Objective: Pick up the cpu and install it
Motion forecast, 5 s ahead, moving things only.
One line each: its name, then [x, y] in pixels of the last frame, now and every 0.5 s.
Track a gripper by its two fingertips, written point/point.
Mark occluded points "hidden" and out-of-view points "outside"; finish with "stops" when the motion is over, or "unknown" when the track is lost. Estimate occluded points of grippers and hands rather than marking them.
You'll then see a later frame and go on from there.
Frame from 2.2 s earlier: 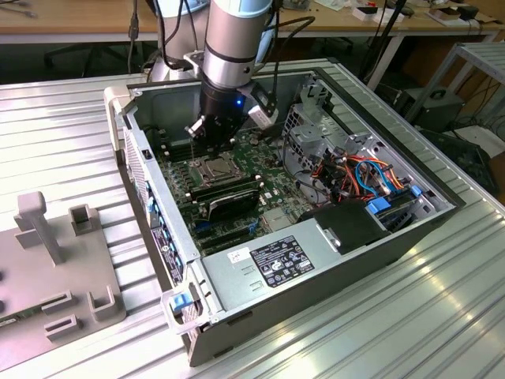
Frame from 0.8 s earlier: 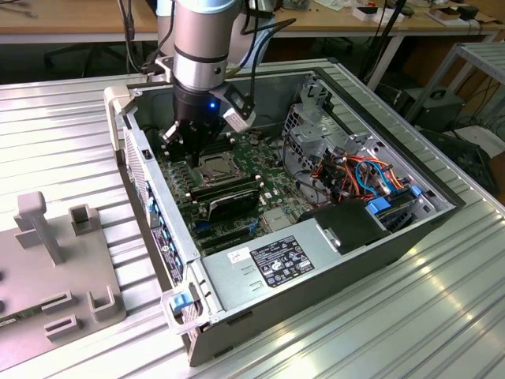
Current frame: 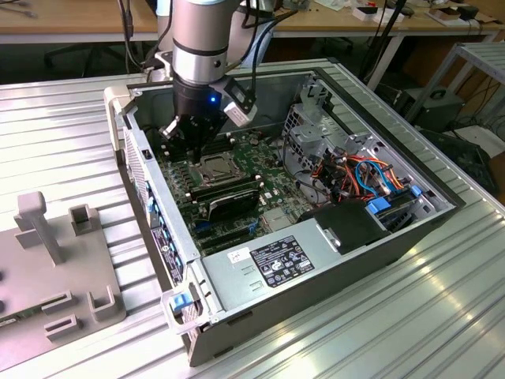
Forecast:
gripper: [195, 159]/[195, 160] [196, 157]/[196, 157] [196, 156]/[195, 156] [195, 155]/[195, 156] [194, 156]/[194, 156] [191, 156]/[190, 156] [189, 155]/[189, 155] [187, 150]/[186, 150] [186, 148]/[186, 148] [188, 148]/[188, 148] [190, 147]/[190, 147]

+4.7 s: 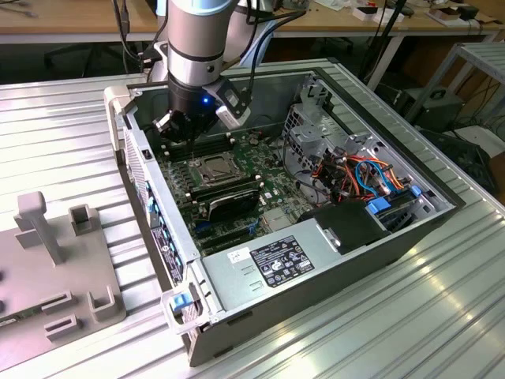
metal CPU socket retention lever: [193, 148] [197, 148] [200, 148] [204, 148] stops
gripper: [189, 147]/[189, 148] [191, 147]/[191, 147] [194, 146]/[194, 146] [202, 145]/[201, 145] [204, 144]/[204, 144] stops

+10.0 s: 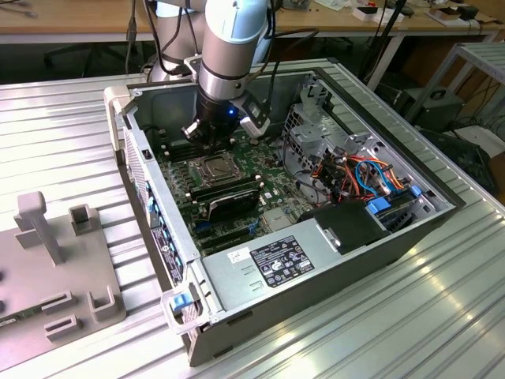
gripper: [210, 151]/[210, 151] [210, 151]/[210, 151] [210, 151]/[210, 151] [210, 151]/[210, 151] [210, 150]/[210, 150] [210, 146]/[210, 146] [210, 145]/[210, 145] [205, 146]/[205, 146] [201, 147]/[201, 147] [201, 145]/[201, 146] [202, 140]/[202, 140]

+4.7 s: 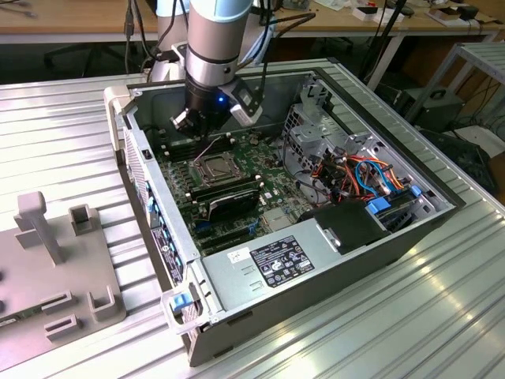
gripper: [202, 143]/[201, 143] [202, 139]/[202, 139] [204, 139]/[204, 139] [207, 138]/[206, 138] [209, 138]/[209, 138] [209, 138]/[209, 138] [209, 139]/[209, 139] [209, 139]/[209, 139] [210, 141]/[210, 141] [214, 142]/[214, 142] [215, 144]/[214, 144]

